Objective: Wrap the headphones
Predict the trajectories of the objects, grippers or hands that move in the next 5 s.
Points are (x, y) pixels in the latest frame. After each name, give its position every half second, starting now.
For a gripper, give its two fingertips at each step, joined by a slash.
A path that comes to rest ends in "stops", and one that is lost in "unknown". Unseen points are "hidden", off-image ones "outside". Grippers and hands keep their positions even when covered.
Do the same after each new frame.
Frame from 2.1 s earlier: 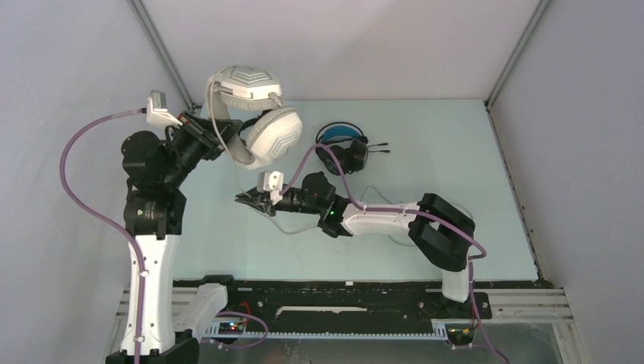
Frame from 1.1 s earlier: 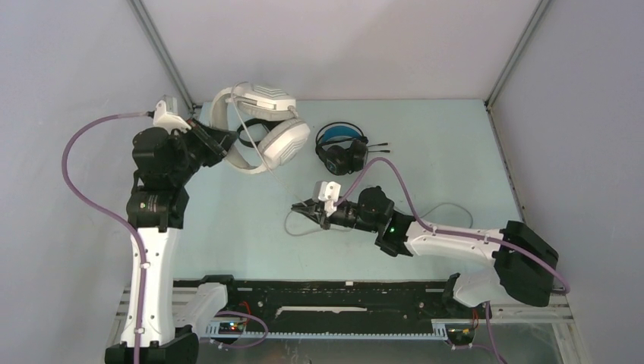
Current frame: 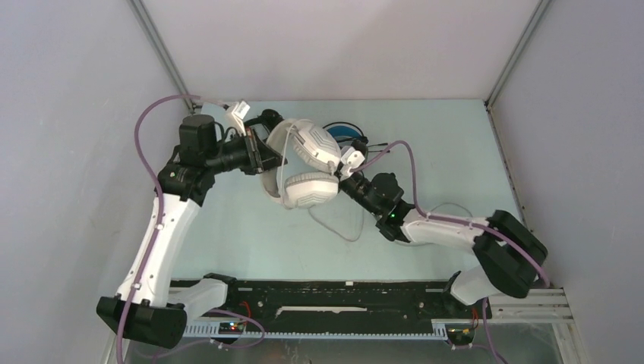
white wired headphones: (304, 164) (302, 180) (304, 193) (306, 204) (305, 205) (305, 205) (303, 202) (301, 200) (300, 195) (301, 179) (301, 169)
robot's left gripper: (285, 160)/(286, 160) (280, 158)/(281, 159) (282, 157)/(283, 159) (292, 162)/(293, 164) (292, 156)/(292, 158) (290, 159)/(291, 161) (284, 160)/(285, 161) (275, 165)/(276, 166) (267, 170)/(268, 171) (261, 165)/(263, 166) (255, 161)/(257, 161)
robot's right gripper: (315, 159)/(315, 159) (326, 181)/(326, 181) (329, 191)/(329, 191) (344, 200)/(344, 200) (345, 199)/(345, 199) (347, 197)/(347, 197) (341, 180)/(341, 180) (324, 175)/(324, 176) (312, 179)/(312, 179) (309, 178)/(309, 178) (297, 185)/(297, 184)

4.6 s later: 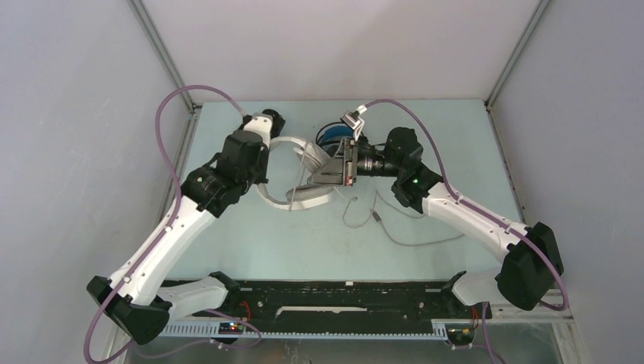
white wired headphones: (302, 175) (300, 166) (298, 158) (294, 151) (293, 145) (298, 140) (299, 135) (295, 131) (289, 122) (283, 123) (271, 122)
robot's left gripper: (259, 164)/(261, 164) (254, 160)/(256, 160) (255, 158)/(257, 158) (256, 158)/(258, 158) (254, 153)/(256, 152) (261, 150)/(263, 149) (270, 144)/(271, 143) (265, 141)/(267, 141) (260, 133)/(261, 132) (253, 134)/(255, 134) (236, 133)/(237, 132)
robot's right gripper: (307, 180)/(308, 180) (295, 184)/(295, 184) (281, 183)/(281, 183) (282, 196)/(283, 196) (288, 200)/(289, 199) (295, 206)/(296, 205) (303, 209)/(304, 207) (295, 212)/(297, 207) (290, 214)/(293, 206) (302, 219)/(302, 219) (310, 218)/(310, 218)

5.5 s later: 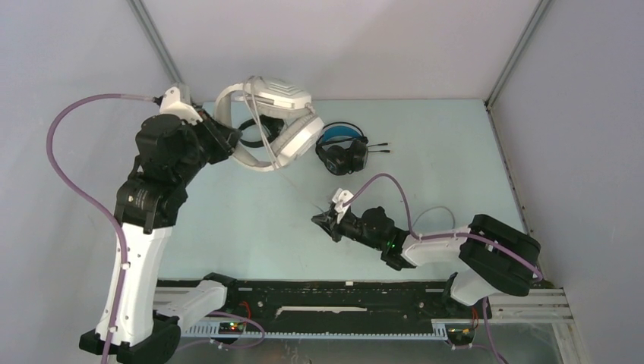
white wired headphones: (273, 122) (290, 152) (298, 179) (301, 198) (304, 212) (303, 209) (301, 209) (305, 203) (309, 197) (311, 182) (308, 165)
robot's left gripper: (237, 132)/(239, 131) (256, 145)/(258, 145) (276, 172)/(278, 173) (279, 174)/(280, 175) (284, 171)/(285, 173) (283, 166)/(284, 168) (282, 168)/(283, 170) (279, 166)/(280, 168) (277, 173)/(278, 174) (273, 172)/(274, 172) (271, 167)/(273, 167)
robot's right gripper: (312, 217)/(312, 217) (337, 190)/(337, 190) (338, 198)/(338, 198) (339, 207)/(339, 207) (342, 211)/(342, 211) (341, 209)/(341, 209) (341, 204)/(341, 204) (332, 189)/(332, 189) (316, 183)/(316, 184) (299, 182)/(300, 182) (306, 183)/(307, 182)

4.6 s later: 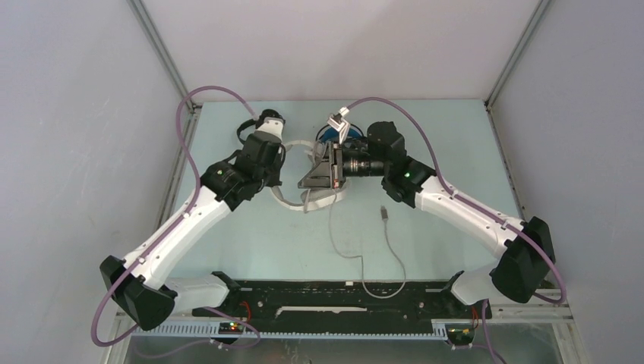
white wired headphones: (311, 176) (306, 161) (303, 147) (302, 138) (300, 132) (300, 126) (298, 124) (293, 121) (284, 120) (275, 118) (270, 116)
robot's left gripper: (271, 170)/(273, 171) (271, 166)/(273, 165) (266, 158)/(267, 157) (264, 151)/(266, 150) (262, 147)/(264, 146) (261, 142)/(263, 141) (259, 143)/(261, 143) (255, 138)/(257, 137) (247, 139)/(249, 138) (236, 137)/(238, 136) (231, 135)/(233, 134)
robot's right gripper: (299, 184)/(299, 183) (307, 185)/(308, 184) (309, 188)/(311, 186) (309, 186)/(311, 185) (305, 195)/(307, 194) (301, 208)/(305, 202) (307, 220)/(311, 212) (310, 224)/(310, 224) (311, 223)/(311, 223) (314, 227)/(314, 227) (314, 229)/(315, 226)

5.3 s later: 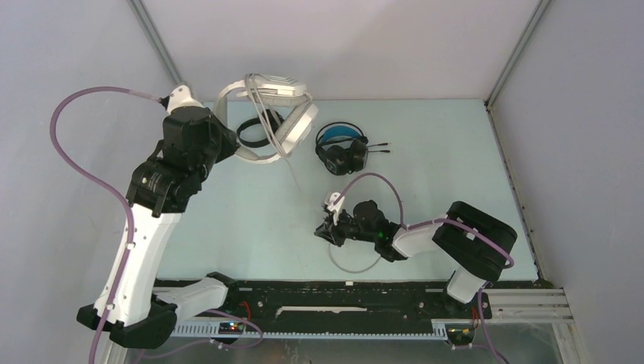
white wired headphones: (270, 116) (280, 128) (300, 165) (307, 195) (305, 209) (302, 203) (301, 198) (303, 188) (305, 177) (307, 165) (308, 152)
robot's left gripper: (231, 134)/(233, 133) (237, 133)/(239, 133) (265, 153)/(267, 153) (286, 172)/(287, 174) (281, 173)/(282, 175) (278, 162)/(279, 164) (274, 160)/(276, 161) (266, 165)/(268, 166) (262, 159)/(264, 160) (263, 161)/(265, 161) (265, 151)/(267, 150)
robot's right gripper: (314, 232)/(315, 230) (325, 219)/(325, 219) (348, 185)/(348, 185) (355, 175)/(355, 175) (347, 203)/(347, 203) (337, 202)/(337, 202) (325, 201)/(325, 201) (312, 193)/(313, 193) (306, 184)/(306, 184) (298, 190)/(298, 189) (297, 196)/(298, 196)

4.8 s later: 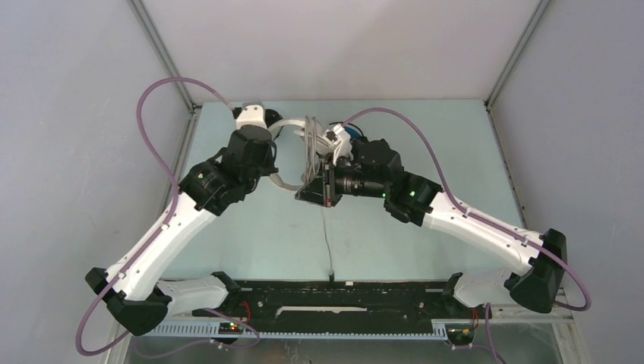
white wired headphones: (308, 154) (309, 148) (311, 143) (314, 139) (316, 135) (319, 136) (321, 134) (321, 133) stops
robot's left gripper: (265, 154)/(267, 154) (268, 153)/(270, 152) (275, 151)/(277, 151) (276, 151)/(278, 150) (276, 148)/(277, 147) (280, 149)/(282, 148) (285, 148)/(286, 147) (286, 144)/(287, 143) stops
robot's right gripper: (296, 195)/(296, 195) (299, 199)/(299, 199) (307, 193)/(308, 192) (310, 189)/(311, 189) (312, 191)/(314, 190) (315, 191)/(319, 188) (316, 197)/(321, 192) (315, 201)/(323, 193) (311, 210)/(319, 200) (312, 220)/(319, 210) (321, 226)/(324, 222)

